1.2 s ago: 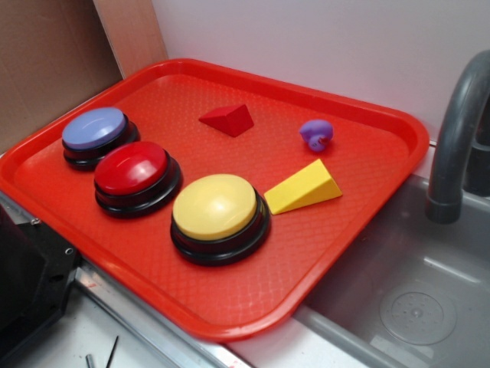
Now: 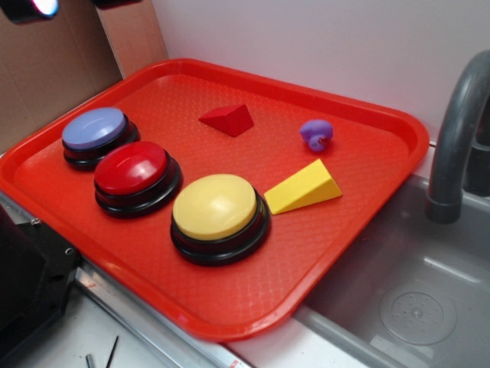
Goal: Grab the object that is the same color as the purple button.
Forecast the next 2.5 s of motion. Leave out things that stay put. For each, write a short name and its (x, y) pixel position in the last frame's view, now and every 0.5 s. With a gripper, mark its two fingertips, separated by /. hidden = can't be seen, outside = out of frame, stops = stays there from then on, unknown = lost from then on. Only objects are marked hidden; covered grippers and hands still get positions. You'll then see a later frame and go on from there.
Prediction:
robot's right gripper: (58, 19)/(127, 3) (167, 59)/(237, 34) (246, 101)/(312, 81) (278, 118)/(340, 103) (289, 138)/(347, 129) (300, 141)/(343, 134)

